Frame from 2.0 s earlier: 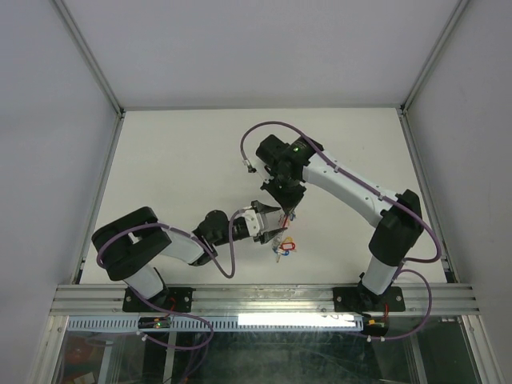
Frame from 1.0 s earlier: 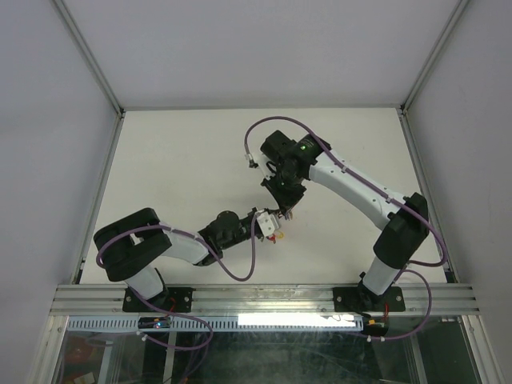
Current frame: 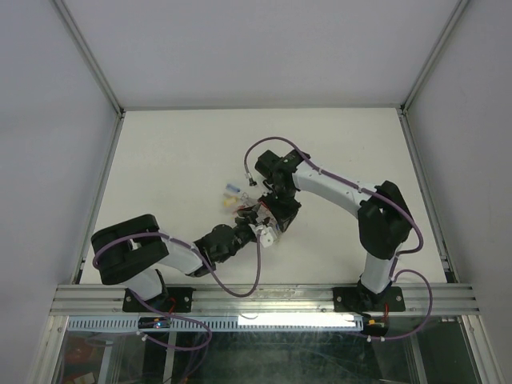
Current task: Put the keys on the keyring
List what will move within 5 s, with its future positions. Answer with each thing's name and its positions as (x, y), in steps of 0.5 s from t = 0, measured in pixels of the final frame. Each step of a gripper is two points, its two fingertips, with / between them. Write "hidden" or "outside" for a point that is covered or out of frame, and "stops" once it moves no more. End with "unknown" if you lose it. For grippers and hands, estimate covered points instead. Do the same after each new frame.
red-handled keyring with tagged keys: (254, 210) (265, 211) (270, 210) (269, 208) (271, 221) (272, 227) (271, 229) (270, 230) (268, 230) (264, 225) (261, 218)
robot's left gripper: (261, 204)/(269, 216) (253, 201)/(265, 218) (256, 217)/(264, 228) (268, 216)/(271, 224) (275, 215)/(278, 229) (282, 218)/(283, 236) (285, 224)/(285, 236) (287, 232)/(286, 236) (286, 234)/(286, 236) (275, 219)/(275, 220) (269, 201)/(269, 202)
robot's right gripper: (283, 230)/(283, 230) (282, 230)/(282, 230) (280, 228)/(280, 228) (286, 220)/(286, 220) (290, 228)/(290, 228) (289, 232)/(289, 232) (288, 234)/(288, 234) (288, 235)/(288, 235) (286, 234)/(289, 227) (287, 199)/(295, 193) (273, 194)/(278, 191)

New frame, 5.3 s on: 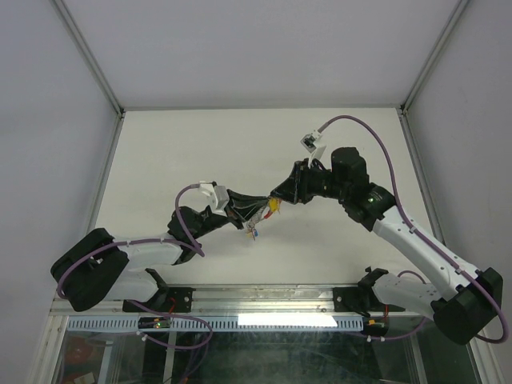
robot's right gripper: (271, 193)/(275, 191) (270, 193)/(274, 192) (271, 196)/(275, 194) (269, 198)/(272, 196) (269, 196)/(269, 196) (271, 197)/(271, 197) (271, 198)/(271, 198) (272, 202)/(276, 199) (281, 200)/(285, 192) (273, 208)/(273, 202) (271, 208)/(271, 203)

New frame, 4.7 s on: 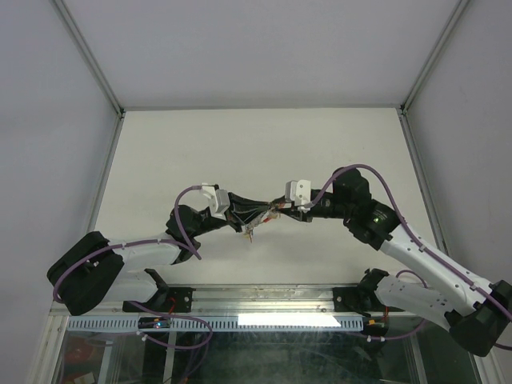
red-handled keyring with tagged keys: (263, 216) (263, 218) (264, 220) (266, 223) (269, 210) (292, 195) (295, 200) (292, 202) stops
robot's left gripper: (270, 204)/(271, 206) (271, 205)/(271, 206) (271, 206)/(271, 207) (266, 197)/(270, 208) (256, 187)/(265, 202) (257, 183)/(268, 197) (283, 202)/(290, 215) (281, 199)/(289, 210) (284, 195)/(293, 206) (288, 196)/(292, 202) (291, 197)/(294, 202)
robot's right gripper: (272, 209)/(272, 202) (270, 208)/(270, 204) (268, 206)/(268, 206) (271, 197)/(271, 197) (278, 186)/(278, 186) (300, 178)/(300, 178) (302, 184)/(302, 184) (296, 187)/(296, 187) stops

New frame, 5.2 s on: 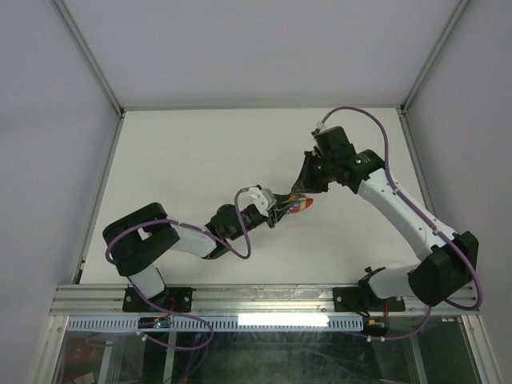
red-handled keyring with tagged keys: (292, 204) (289, 199) (286, 197) (286, 196) (288, 201) (292, 208) (292, 212) (287, 214) (282, 216) (280, 216) (280, 211)
robot's left gripper: (292, 197)/(295, 201) (291, 196)/(292, 197) (292, 196)/(292, 197) (289, 195)/(290, 195) (285, 194)/(287, 196) (272, 201)/(280, 212) (268, 197)/(281, 218) (275, 197)/(287, 221) (282, 190)/(292, 209) (285, 193)/(292, 207) (285, 196)/(290, 205)
robot's right gripper: (293, 189)/(293, 189) (294, 189)/(294, 189) (296, 193)/(296, 193) (298, 195)/(298, 195) (298, 197)/(298, 197) (297, 200)/(297, 200) (293, 201)/(293, 201) (289, 200)/(289, 200) stops

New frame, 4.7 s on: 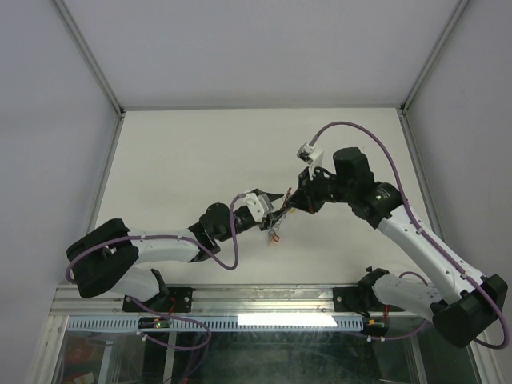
red-handled keyring with tagged keys: (280, 214) (280, 208) (278, 207) (277, 206) (275, 205) (272, 204) (272, 209) (270, 200) (273, 197) stops
robot's left gripper: (284, 195)/(290, 206) (286, 198)/(289, 203) (286, 200)/(288, 203) (284, 202)/(285, 206) (283, 203)/(284, 206) (281, 206)/(282, 209) (280, 208)/(280, 211) (275, 191)/(277, 193) (275, 184)/(277, 185) stops
robot's right gripper: (286, 203)/(286, 203) (287, 202)/(287, 202) (288, 203)/(288, 203) (288, 206)/(288, 206) (288, 210)/(288, 210) (287, 214)/(287, 214) (286, 199)/(295, 194) (288, 187)/(300, 182) (278, 183)/(286, 183) (274, 184)/(281, 183) (274, 184)/(279, 183)

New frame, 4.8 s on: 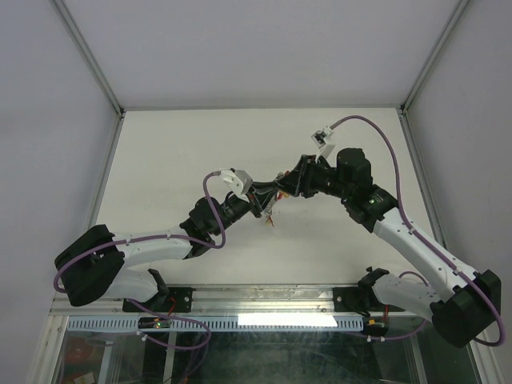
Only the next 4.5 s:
red-handled keyring with tagged keys: (274, 196) (274, 195) (274, 194) (274, 194) (268, 198) (252, 206) stops
robot's left gripper: (277, 184)/(279, 186) (277, 183)/(279, 185) (276, 182)/(278, 184) (276, 182)/(278, 184) (273, 186)/(275, 189) (264, 192)/(266, 194) (266, 198)/(270, 207) (247, 176)/(269, 194) (178, 176)/(206, 175) (152, 192)/(181, 189)
robot's right gripper: (273, 184)/(279, 183) (276, 182)/(278, 182) (275, 185)/(276, 185) (274, 186)/(277, 185) (282, 182)/(292, 180) (297, 176)/(322, 178) (309, 177)/(336, 180) (320, 184)/(347, 184) (331, 188)/(359, 185) (336, 200)/(365, 196)

